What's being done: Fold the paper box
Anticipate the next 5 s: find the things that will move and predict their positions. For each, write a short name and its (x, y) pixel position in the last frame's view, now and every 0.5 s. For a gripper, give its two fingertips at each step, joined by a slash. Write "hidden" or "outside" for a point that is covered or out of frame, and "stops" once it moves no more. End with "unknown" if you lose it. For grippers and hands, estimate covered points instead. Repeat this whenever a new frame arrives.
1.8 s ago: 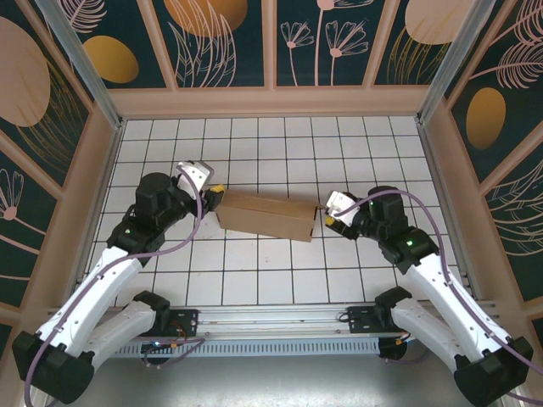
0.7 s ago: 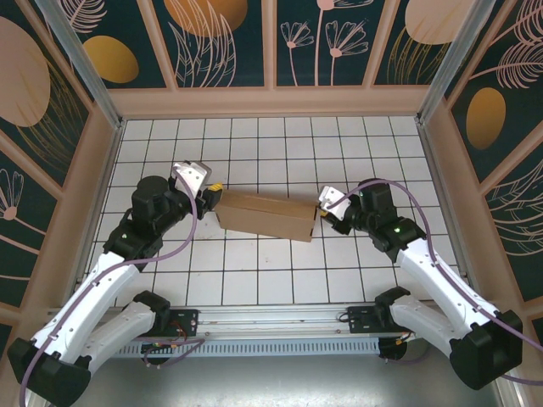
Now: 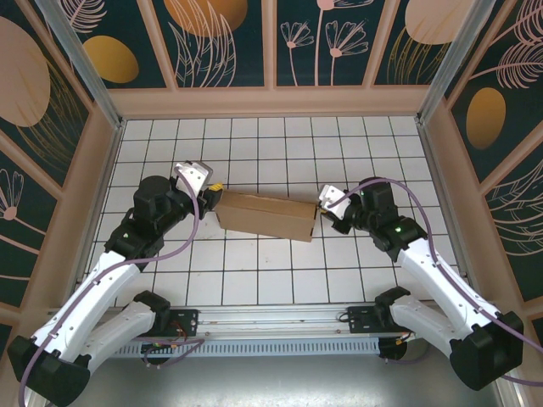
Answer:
brown cardboard box: (266, 215) (270, 214) (272, 212) (274, 209) (274, 208) (273, 205) (272, 200) (272, 195) stops
robot's left gripper: (205, 173)/(219, 183) (208, 169)/(222, 181) (210, 174)/(222, 190) (207, 172)/(216, 188) (214, 179)/(219, 190) (218, 184)/(218, 184) (219, 181)/(219, 181) (221, 178)/(221, 178) stops
robot's right gripper: (321, 207)/(322, 205) (327, 199)/(327, 198) (327, 194)/(328, 193) (329, 197)/(329, 197) (329, 197)/(329, 197) (329, 197)/(329, 197) (327, 194)/(327, 194) (324, 179)/(324, 179) (325, 176)/(325, 176) stops

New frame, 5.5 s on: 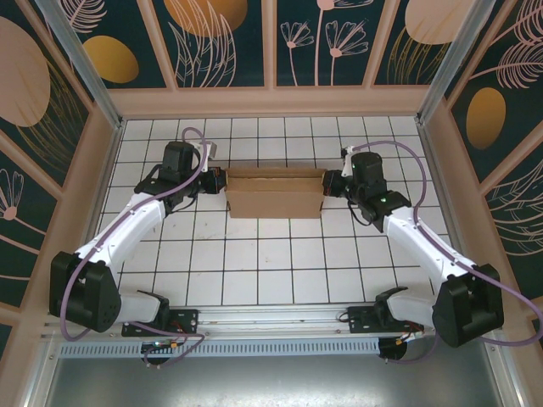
robot's left gripper: (225, 176)/(225, 176) (224, 179)/(225, 179) (226, 177)/(227, 177) (227, 180)/(227, 180) (228, 184)/(228, 184) (227, 183)/(227, 183) (228, 183)/(228, 183) (228, 185)/(229, 185) (228, 186)/(228, 186) (221, 195)/(231, 196) (225, 204)/(235, 205)
robot's right gripper: (326, 177)/(326, 177) (326, 180)/(326, 180) (327, 179)/(327, 179) (327, 178)/(328, 178) (329, 182)/(329, 182) (322, 189)/(332, 188) (322, 183)/(334, 182) (332, 168)/(339, 169) (328, 176)/(334, 177) (328, 180)/(333, 181) (325, 180)/(330, 181)

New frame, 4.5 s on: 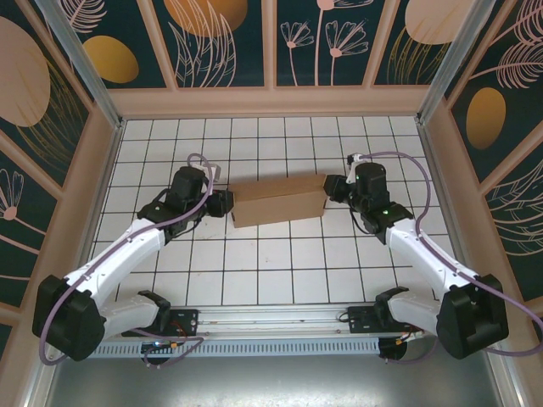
brown cardboard box: (277, 200) (275, 199) (275, 199) (275, 198) (273, 199) (272, 201) (272, 206) (272, 205) (273, 185) (274, 177) (274, 177)
robot's left gripper: (220, 196)/(231, 197) (225, 204)/(236, 205) (212, 190)/(230, 189) (214, 200)/(227, 195) (220, 197)/(226, 194) (220, 213)/(223, 211) (208, 233)/(220, 226) (217, 216)/(228, 210) (229, 183)/(235, 180) (226, 182)/(235, 178) (197, 147)/(224, 139)
robot's right gripper: (327, 180)/(333, 181) (324, 180)/(330, 181) (324, 180)/(331, 181) (324, 181)/(331, 182) (323, 181)/(328, 182) (322, 207)/(322, 207) (322, 218)/(331, 219) (313, 209)/(322, 212) (313, 181)/(317, 183) (310, 176)/(320, 180) (324, 142)/(348, 149)

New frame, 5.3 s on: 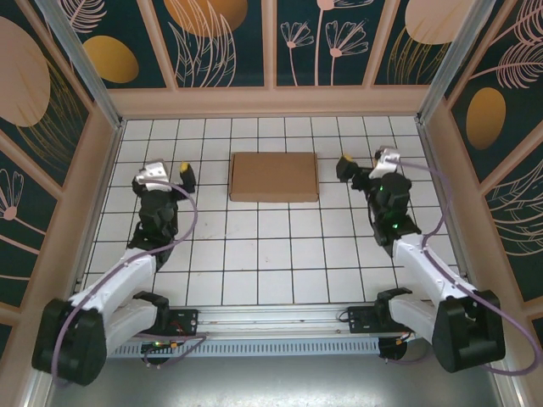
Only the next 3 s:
robot's left gripper: (147, 170)/(181, 163) (142, 192)/(172, 185) (143, 188)/(173, 183) (144, 187)/(175, 182) stops
robot's right gripper: (346, 155)/(375, 158) (363, 173)/(393, 176) (377, 180)/(406, 187) (367, 178)/(395, 182) stops

